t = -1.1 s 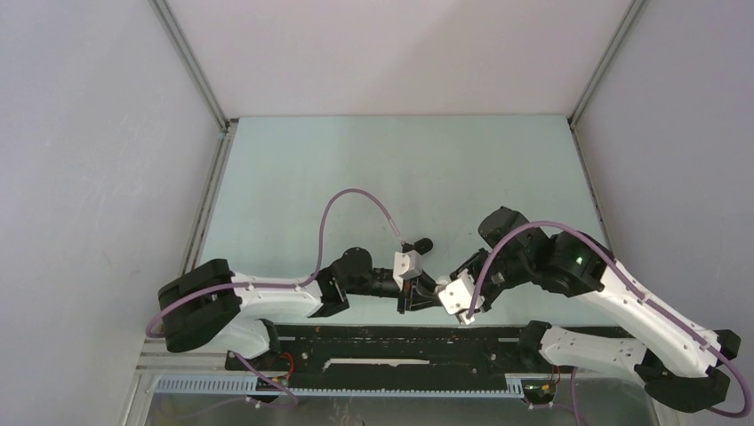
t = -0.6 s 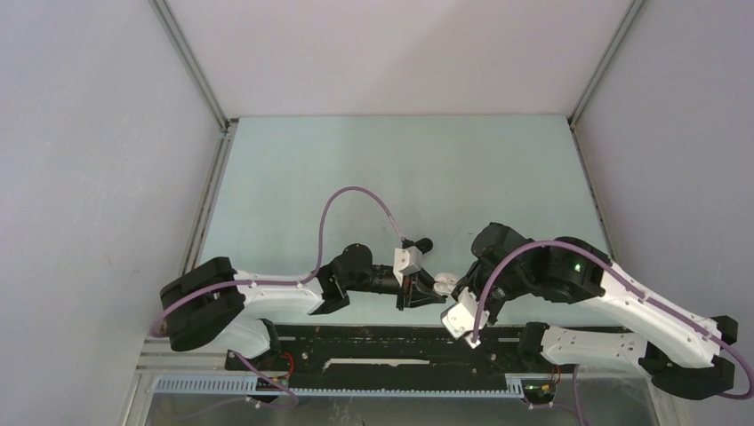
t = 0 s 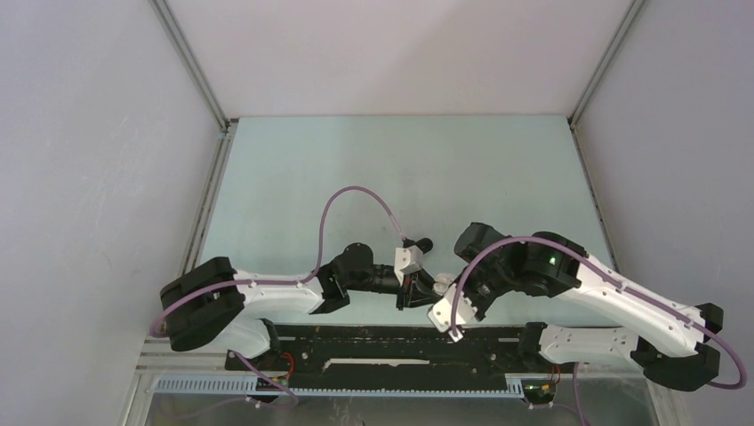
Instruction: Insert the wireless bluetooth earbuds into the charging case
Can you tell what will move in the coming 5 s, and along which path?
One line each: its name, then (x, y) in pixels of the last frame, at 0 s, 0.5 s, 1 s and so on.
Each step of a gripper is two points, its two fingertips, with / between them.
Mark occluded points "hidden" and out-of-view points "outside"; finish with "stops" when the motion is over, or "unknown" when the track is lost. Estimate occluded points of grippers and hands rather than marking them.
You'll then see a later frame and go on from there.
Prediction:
white earbud charging case: (444, 284) (441, 278) (439, 272) (439, 269) (439, 272) (438, 273) (438, 273) (438, 273) (438, 269) (428, 257) (396, 242)
robot's left gripper: (446, 294)/(446, 299) (442, 290)/(443, 295) (441, 280)/(442, 285) (441, 278)/(442, 283) (441, 282)/(442, 287) (441, 283)/(442, 287) (441, 283)/(441, 288) (440, 283)/(441, 288) (440, 281)/(441, 286) (435, 265)/(437, 267) (398, 252)/(402, 252)
robot's right gripper: (460, 289)/(458, 286) (456, 283)/(455, 280) (444, 256)/(444, 251) (459, 265)/(459, 235) (451, 276)/(451, 248) (451, 278)/(450, 250) (450, 278)/(448, 252) (444, 277)/(443, 253) (453, 297)/(446, 270) (481, 254)/(490, 230) (480, 252)/(502, 235)

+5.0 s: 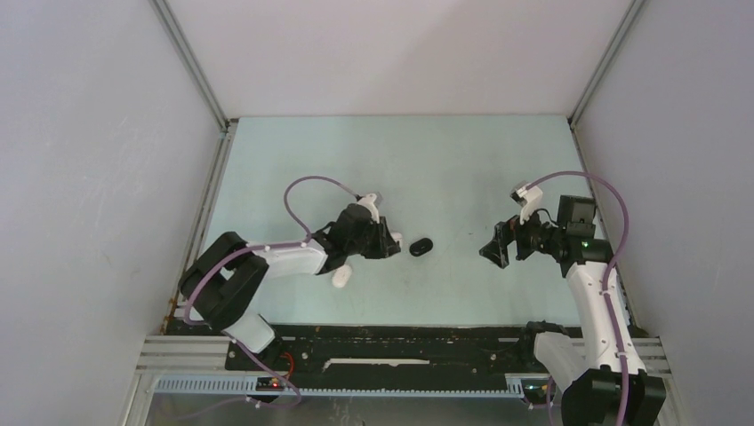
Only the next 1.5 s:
robot's left gripper: (395, 249)/(399, 249) (383, 257)/(395, 254) (331, 196)/(362, 191) (300, 175)/(335, 176)
robot's right gripper: (481, 250)/(503, 234) (488, 241)/(515, 227) (488, 224)/(516, 211) (475, 195)/(507, 186)

